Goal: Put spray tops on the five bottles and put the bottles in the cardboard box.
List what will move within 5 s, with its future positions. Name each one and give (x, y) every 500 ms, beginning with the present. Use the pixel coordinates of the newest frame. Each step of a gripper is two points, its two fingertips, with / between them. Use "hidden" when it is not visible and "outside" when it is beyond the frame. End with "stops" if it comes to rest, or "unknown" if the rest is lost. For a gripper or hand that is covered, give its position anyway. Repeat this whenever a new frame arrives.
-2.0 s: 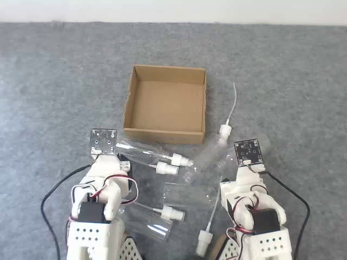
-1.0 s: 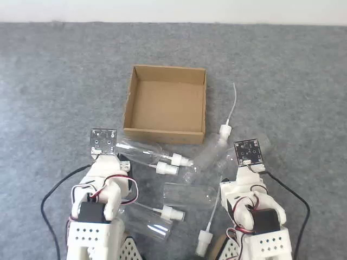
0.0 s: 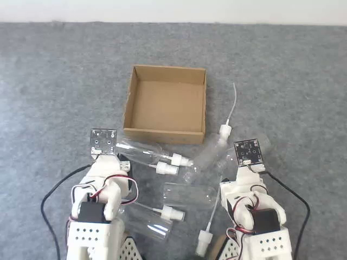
right gripper: (234, 180)/(239, 179) (234, 180)/(239, 179) (234, 180)/(239, 179) (243, 177)/(248, 176) (260, 162)/(265, 162) (268, 148)/(273, 149) (269, 150)/(274, 150) (268, 153)/(274, 151) (265, 158)/(275, 149) (252, 164)/(269, 145) (245, 166)/(259, 142)

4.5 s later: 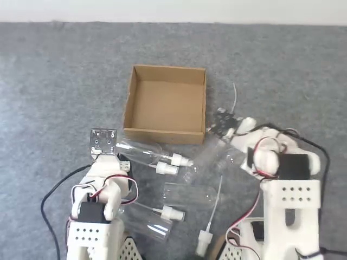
clear plastic bottle: (245, 152) (245, 152) (245, 152) (252, 155) (262, 159) (269, 163) (268, 162) (267, 162) (266, 161) (263, 160) (258, 157)
right gripper: (252, 164)/(269, 145) (245, 166)/(259, 142) (239, 168)/(248, 139) (241, 167)/(256, 141) (246, 166)/(269, 145) (252, 161)/(280, 146) (247, 161)/(274, 144) (245, 161)/(270, 141) (245, 159)/(269, 141) (244, 158)/(267, 142) (242, 164)/(265, 143)

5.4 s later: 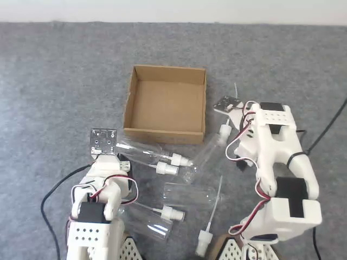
clear plastic bottle: (256, 158) (249, 158) (245, 157) (240, 154) (241, 153) stops
left gripper: (115, 157)/(119, 156) (115, 157)/(119, 156) (115, 157)/(119, 156) (115, 157)/(119, 156) (115, 157)/(119, 156) (115, 157)/(119, 156) (115, 157)/(119, 156) (120, 156)/(125, 155) (124, 153)/(128, 152) (120, 149)/(124, 149) (115, 138)/(119, 138)
right gripper: (242, 170)/(264, 147) (235, 169)/(260, 151) (233, 158)/(260, 148) (225, 140)/(255, 138) (225, 140)/(255, 138) (224, 140)/(255, 139) (225, 141)/(255, 139) (224, 141)/(253, 140) (225, 139)/(255, 139) stops

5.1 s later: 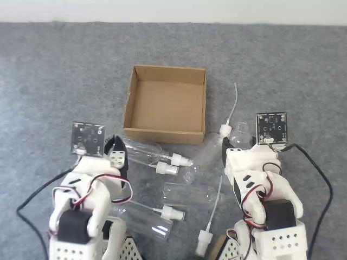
clear plastic bottle: (240, 151) (240, 151) (246, 150) (260, 146) (264, 145) stops
white spray top with tube: (164, 168) (164, 168) (164, 168) (164, 168) (164, 168) (164, 168) (164, 168) (163, 171) (162, 170) (162, 170) (158, 159)
second white spray top with tube: (178, 160) (178, 160) (178, 160) (178, 160) (178, 160) (178, 160) (178, 160) (178, 159) (177, 156) (177, 153) (176, 152)
left gripper: (114, 135)/(118, 135) (107, 129)/(112, 131) (119, 143)/(124, 148) (138, 154)/(145, 166) (144, 158)/(151, 174) (149, 162)/(153, 181) (152, 163)/(156, 182) (155, 164)/(157, 181) (156, 165)/(158, 180) (157, 165)/(160, 178) (154, 155)/(158, 167)
right gripper: (225, 138)/(254, 137) (225, 138)/(254, 137) (232, 135)/(260, 137) (248, 130)/(275, 136) (252, 130)/(280, 137) (252, 130)/(280, 137) (253, 128)/(280, 135) stops

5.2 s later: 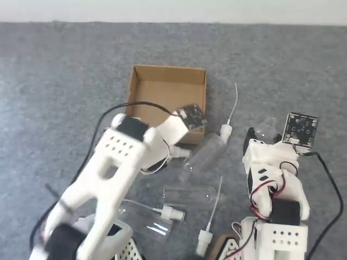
clear plastic bottle: (263, 143) (262, 142) (262, 142) (256, 142) (249, 141) (242, 141) (221, 141) (200, 144) (181, 147) stops
white spray top with tube: (156, 152) (162, 130) (160, 110) (155, 104) (149, 100) (143, 95) (141, 93) (140, 90) (137, 92) (126, 98) (129, 108)
left gripper: (151, 148)/(157, 160) (153, 128)/(164, 138) (151, 111)/(164, 119) (146, 103)/(162, 111) (140, 97)/(159, 105) (135, 91)/(156, 98) (133, 90)/(155, 95) (132, 89)/(155, 91) (129, 90)/(152, 92) (117, 96)/(144, 97) (117, 107)/(146, 107)
right gripper: (252, 127)/(279, 134) (250, 127)/(278, 134) (250, 127)/(277, 134) (243, 128)/(271, 132) (234, 129)/(262, 130) (226, 129)/(254, 128) (204, 133)/(230, 126) (181, 137)/(206, 125) (161, 142)/(183, 124) stops

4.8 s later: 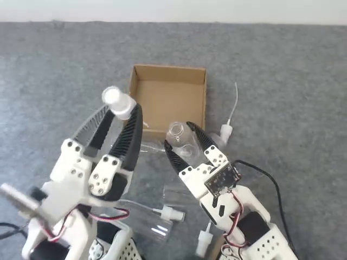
clear plastic bottle: (184, 145) (182, 147) (182, 149) (182, 149) (185, 147) (191, 144) (193, 143) (194, 143) (194, 143) (194, 145) (199, 141)
white spray top with tube: (121, 106) (137, 112) (148, 115) (159, 116) (168, 118) (178, 127) (176, 123) (177, 122) (177, 122) (181, 125) (187, 121)
left gripper: (110, 105)/(139, 104) (126, 110)/(154, 111) (137, 113)/(164, 115) (150, 112)/(173, 117) (160, 114)/(180, 120) (168, 120)/(190, 128) (176, 121)/(200, 136) (159, 117)/(181, 128) (146, 103)/(159, 105) (172, 113)/(183, 118) (169, 118)/(181, 123)
right gripper: (165, 140)/(187, 122) (163, 143)/(184, 125) (162, 145)/(183, 126) (162, 145)/(183, 127) (166, 143)/(186, 125) (171, 139)/(193, 121) (173, 138)/(195, 120) (175, 137)/(196, 120) (175, 137)/(196, 120) (174, 141)/(195, 123) (180, 134)/(205, 120)

